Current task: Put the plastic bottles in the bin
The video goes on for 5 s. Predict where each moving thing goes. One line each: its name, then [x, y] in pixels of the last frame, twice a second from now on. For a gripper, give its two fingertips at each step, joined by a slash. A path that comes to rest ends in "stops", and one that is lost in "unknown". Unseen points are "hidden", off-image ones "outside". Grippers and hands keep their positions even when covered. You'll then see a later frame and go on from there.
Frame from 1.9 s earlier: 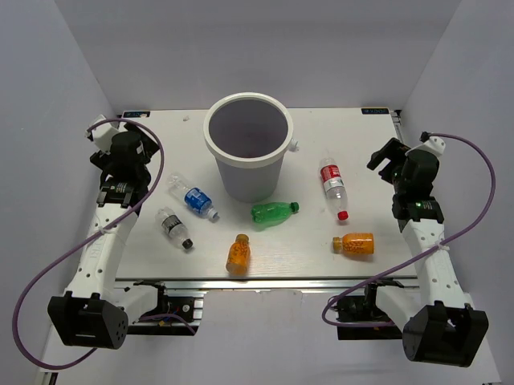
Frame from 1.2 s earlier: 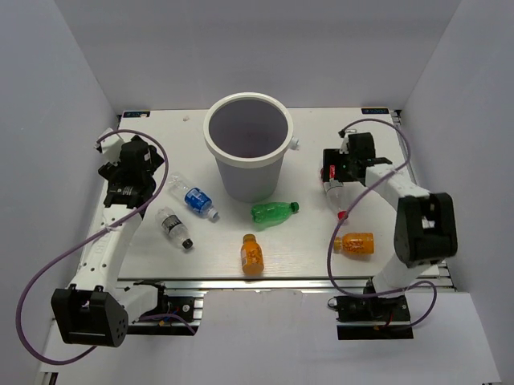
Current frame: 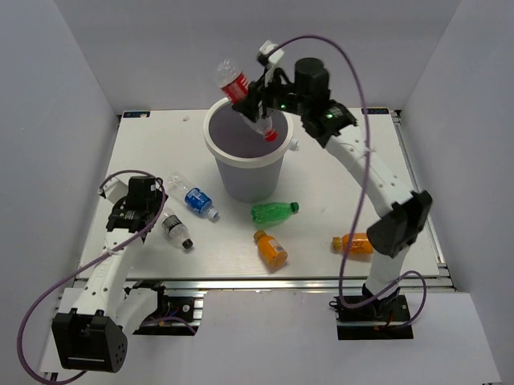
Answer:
clear bottle with red label: [245, 99] [237, 141] [234, 145] [234, 145] [234, 146] [238, 143] [246, 139] [240, 142] [236, 144] stops
clear bottle with black label: [174, 229] [174, 229] [174, 229] [168, 187] [210, 104] hidden hidden hidden hidden hidden hidden
orange bottle: [354, 243] [354, 243] [354, 243] [354, 243] [354, 243] [354, 243] [354, 243] [357, 243] [320, 188] [264, 109] hidden
orange bottle: [271, 249] [268, 250] [260, 253] [252, 255] [246, 255] [249, 255] [255, 254] [261, 253] [264, 252] [265, 251] [261, 253]
robot's left gripper: [140, 221]/[156, 198] [151, 225]/[167, 204] [164, 236]/[178, 219] [155, 189]/[163, 178] [200, 95]/[212, 91] [227, 108]/[250, 107] [194, 89]/[219, 83] [142, 151]/[164, 135] [143, 157]/[163, 140] [155, 192]/[172, 172] [171, 200]/[186, 181]
robot's right gripper: [233, 105]/[244, 93] [244, 101]/[264, 84] [344, 129]/[366, 134] [349, 145]/[369, 151] [362, 164]/[384, 176] [371, 200]/[394, 216] [355, 234]/[376, 251] [349, 232]/[366, 251] [350, 191]/[364, 202] [254, 106]/[272, 100] [262, 105]/[286, 97]

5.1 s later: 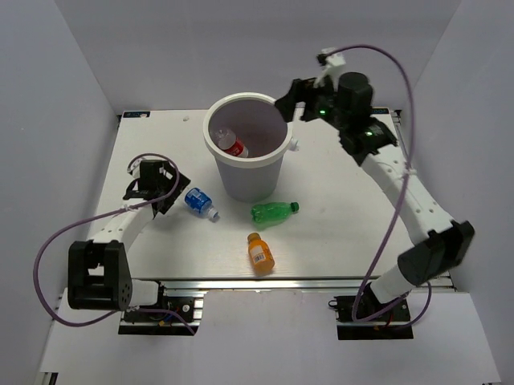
clear bottle with blue label: [193, 197] [189, 199] [174, 124] [237, 103] [255, 143] [250, 145] stops
green bottle: [274, 212] [274, 212] [274, 212] [274, 212] [273, 211] [271, 208] [264, 191] [245, 136] [251, 129] [268, 141] [270, 142]
robot's left gripper: [173, 201]/[188, 182] [180, 199]/[189, 189] [167, 121]/[178, 111] [225, 92]/[248, 91] [176, 96]/[204, 90] [140, 164]/[164, 149] [135, 165]/[159, 149] [140, 169]/[162, 152] [174, 178]/[193, 163] [232, 225]/[253, 221] [246, 261]/[267, 260]
robot's right gripper: [276, 103]/[300, 96] [337, 142]/[360, 147] [334, 153]/[356, 155] [305, 193]/[317, 173] [284, 217]/[291, 195] [275, 216]/[282, 194] [274, 216]/[279, 199] [243, 170]/[252, 148] [244, 127]/[266, 107] [296, 125]/[324, 111] [325, 150]/[354, 146]

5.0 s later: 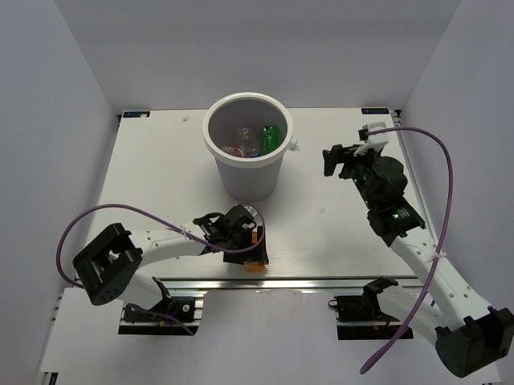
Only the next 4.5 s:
orange bottle: [255, 253] [270, 233] [264, 120] [245, 141] [246, 154] stops
clear bottle with blue label: [274, 134] [274, 134] [274, 134] [274, 134] [274, 134] hidden [304, 47] [258, 75] [246, 129] [245, 138]
robot's left gripper: [245, 261]/[267, 261] [263, 240]/[279, 245] [258, 131]/[278, 132] [229, 114]/[256, 109] [171, 99]/[193, 86] [134, 131]/[152, 112] [132, 154]/[150, 135] [130, 161]/[148, 142] [127, 155]/[146, 136] [122, 164]/[143, 146]
robot's right gripper: [325, 150]/[353, 145] [336, 147]/[365, 145] [332, 135]/[358, 130] [295, 118]/[311, 108] [271, 134]/[283, 123] [272, 143]/[281, 136] [296, 87]/[312, 79] [259, 92]/[274, 76] [259, 106]/[278, 83] [350, 137]/[376, 139]

